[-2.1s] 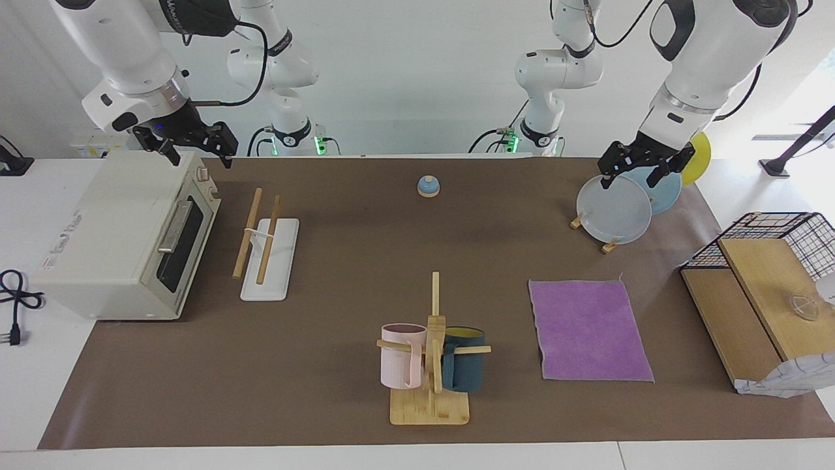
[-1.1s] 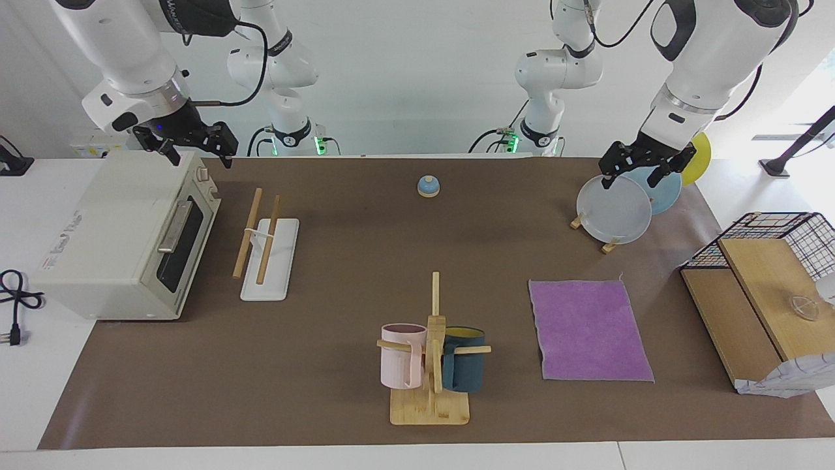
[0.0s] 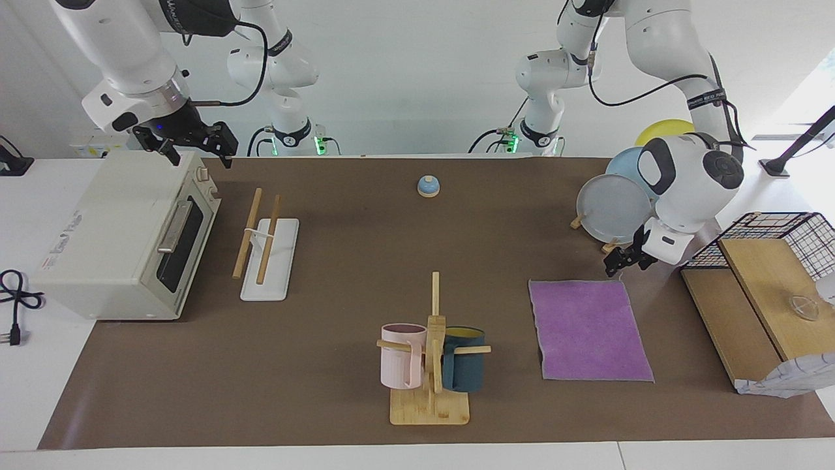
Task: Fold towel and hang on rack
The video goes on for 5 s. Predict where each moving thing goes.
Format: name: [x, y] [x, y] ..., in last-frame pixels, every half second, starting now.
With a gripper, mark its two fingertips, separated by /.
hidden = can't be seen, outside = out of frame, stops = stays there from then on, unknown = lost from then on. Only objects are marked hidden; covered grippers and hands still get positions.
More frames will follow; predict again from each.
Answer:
purple and grey towel: [590, 330] [590, 330] [590, 330] [590, 330] [590, 330] [590, 330] [585, 331] [555, 328] stops
robot's left gripper: [612, 274]/[642, 267] [609, 287]/[632, 280] [609, 290]/[627, 283] [616, 289]/[625, 285] [620, 287]/[621, 287] [620, 290]/[621, 289] [605, 286]/[606, 286] [532, 276]/[534, 276] [528, 272]/[559, 278] [564, 280]/[598, 284] [552, 302]/[583, 306]
robot's right gripper: [179, 161]/[227, 164] [179, 161]/[227, 164] [179, 161]/[227, 164] [179, 161]/[227, 164] [179, 161]/[227, 164] [179, 161]/[227, 164] [179, 161]/[227, 164] [179, 161]/[227, 164] [179, 161]/[227, 164] [191, 163]/[239, 163] [260, 178]/[300, 177]

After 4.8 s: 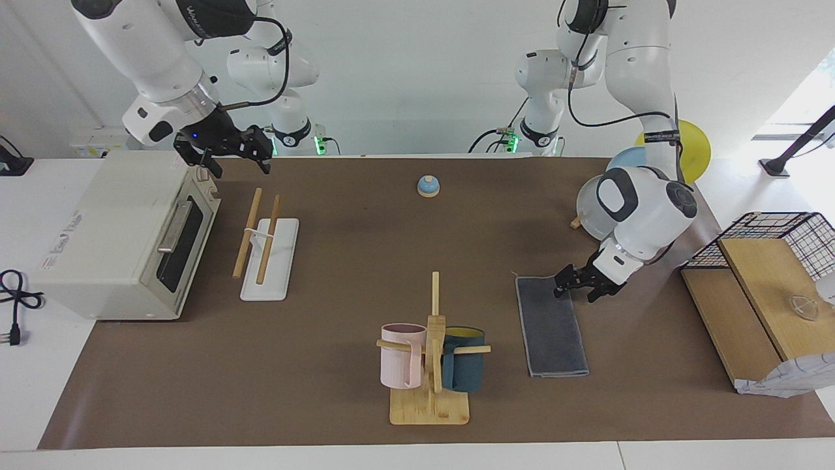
purple and grey towel: [552, 326] [552, 326] [552, 326] [551, 328] [554, 327] [559, 314] [549, 270] [540, 253] [531, 249] [521, 246] [513, 245]
robot's left gripper: [559, 296]/[590, 300] [550, 303]/[580, 307] [551, 306]/[568, 308] [559, 308]/[561, 308] [561, 308]/[562, 308] [567, 291]/[567, 291] [560, 264]/[560, 263] [559, 245]/[558, 244] [546, 238]/[545, 237] [534, 235]/[533, 234] [523, 231]/[522, 231]
robot's right gripper: [223, 174]/[267, 170] [294, 170]/[329, 174] [335, 159]/[360, 172] [378, 152]/[393, 171] [407, 153]/[419, 174] [419, 163]/[432, 184] [436, 166]/[446, 188] [453, 178]/[460, 199] [480, 187]/[487, 208] [482, 201]/[493, 221] [499, 227]/[509, 249]

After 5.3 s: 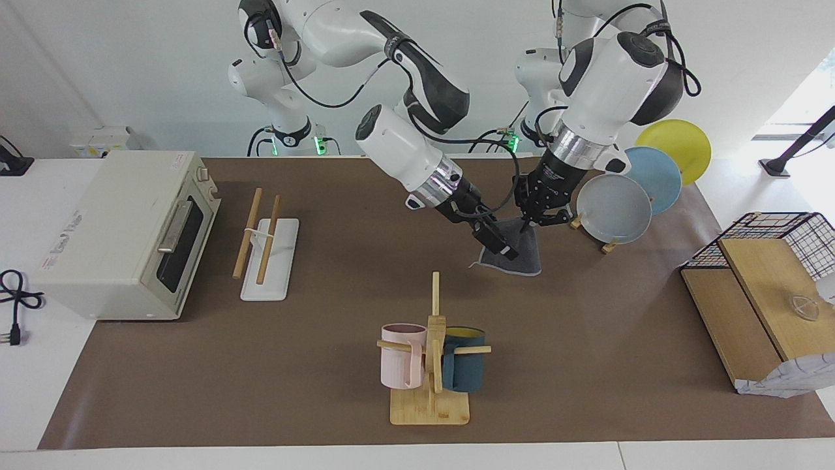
purple and grey towel: [513, 248] [504, 251] [494, 255] [423, 254] [339, 243] [271, 238] [253, 231] [249, 229] [249, 227] [267, 231] [267, 231]
robot's left gripper: [523, 231]/[522, 230] [523, 231]/[522, 230] [522, 232]/[515, 226] [533, 234]/[503, 204] [564, 245]/[543, 213] [615, 250]/[612, 223] [628, 242]/[651, 226] [612, 217]/[653, 212] [600, 212]/[641, 209] [613, 209]/[656, 206] [619, 207]/[662, 204]
robot's right gripper: [504, 234]/[514, 256] [511, 247]/[513, 251] [483, 245]/[483, 245] [425, 243]/[426, 243] [318, 233]/[319, 233] [246, 228]/[246, 228] [214, 223]/[215, 223] [208, 220]/[209, 220] [209, 219]/[210, 219] [202, 221]/[219, 221] [186, 219]/[225, 218]

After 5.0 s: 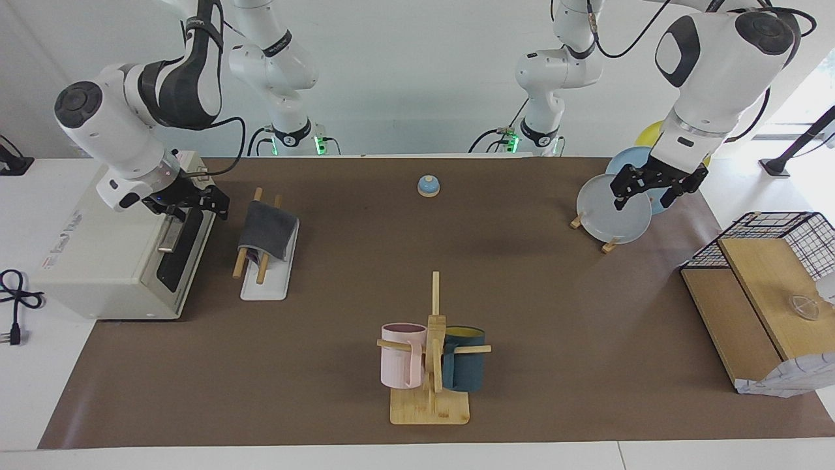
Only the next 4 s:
robot's right gripper: [185, 219]/[224, 217] [179, 196]/[224, 192] [184, 185]/[230, 181] [183, 182]/[230, 179] [173, 182]/[221, 180] [161, 183]/[209, 183] stops

